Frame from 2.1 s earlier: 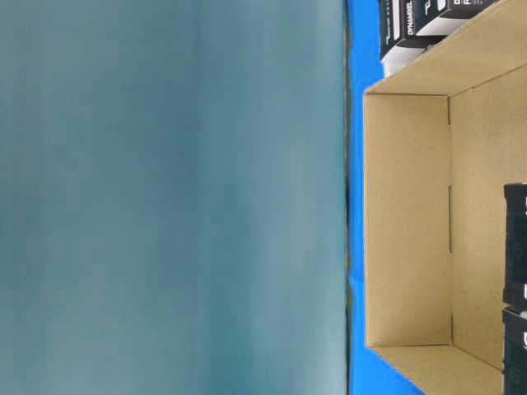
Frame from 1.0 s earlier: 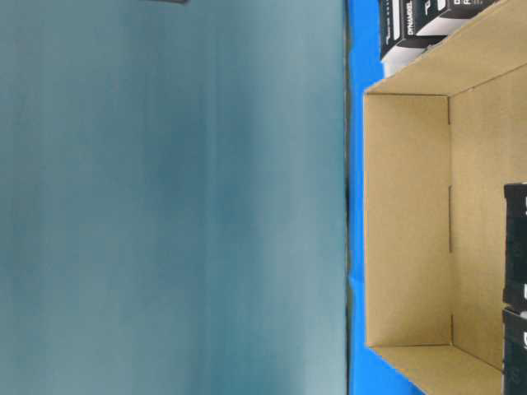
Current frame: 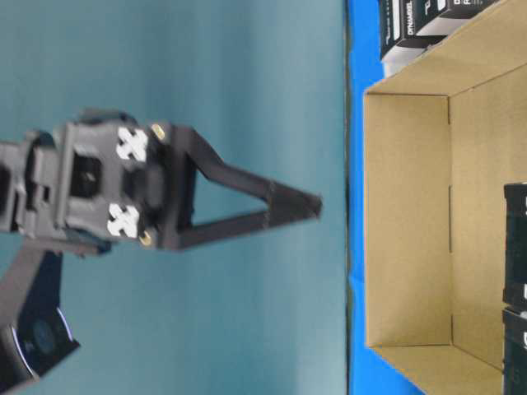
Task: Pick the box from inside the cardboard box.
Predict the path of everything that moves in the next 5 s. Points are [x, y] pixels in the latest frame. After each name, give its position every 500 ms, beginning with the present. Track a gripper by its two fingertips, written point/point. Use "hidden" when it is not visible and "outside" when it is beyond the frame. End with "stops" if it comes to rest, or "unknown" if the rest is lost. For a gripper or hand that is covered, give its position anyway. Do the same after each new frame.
black Dynamixel box: [520, 245] [520, 245] [520, 245] [520, 245] [520, 245] [520, 245] [520, 245] [511, 238] [485, 239] [480, 239] [475, 239]
robot's right gripper: [305, 224]/[304, 223] [340, 264]/[334, 254] [368, 286]/[379, 253] [451, 316]/[450, 281] [509, 290]/[492, 264] outside/[524, 272] outside [511, 263]/[483, 246] [447, 262]/[429, 250] [433, 262]/[417, 250] [298, 301]/[310, 284]

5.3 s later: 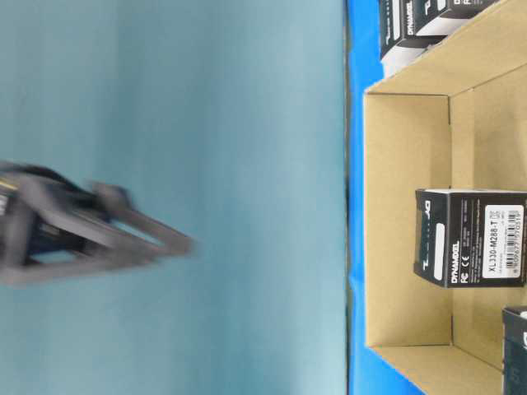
black Dynamixel box: [472, 239] [472, 239] [472, 239] [472, 239] [472, 239] [472, 239] [457, 242] [432, 247] [274, 251] [72, 210] [18, 84]
robot's right gripper: [137, 276]/[180, 266] [42, 236]/[97, 230] [184, 248]/[210, 236] [342, 253]/[333, 235] [411, 257]/[386, 242] [462, 260]/[425, 244] [484, 263]/[443, 247] [481, 263]/[454, 253] [270, 273]/[275, 265] [31, 221]/[72, 224] outside

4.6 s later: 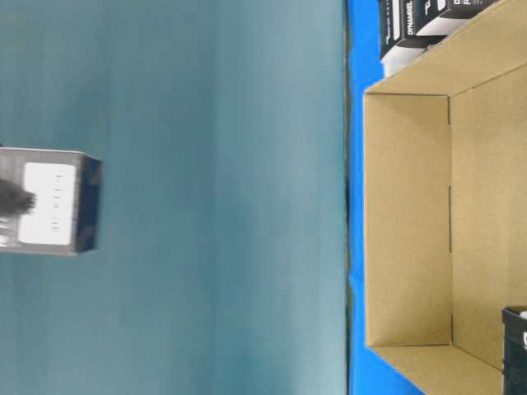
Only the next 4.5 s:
black Dynamixel box: [45, 202] [12, 63] [98, 5] hidden hidden hidden hidden hidden hidden hidden
robot's right gripper: [6, 217]/[51, 221] outside outside outside outside outside outside outside outside outside

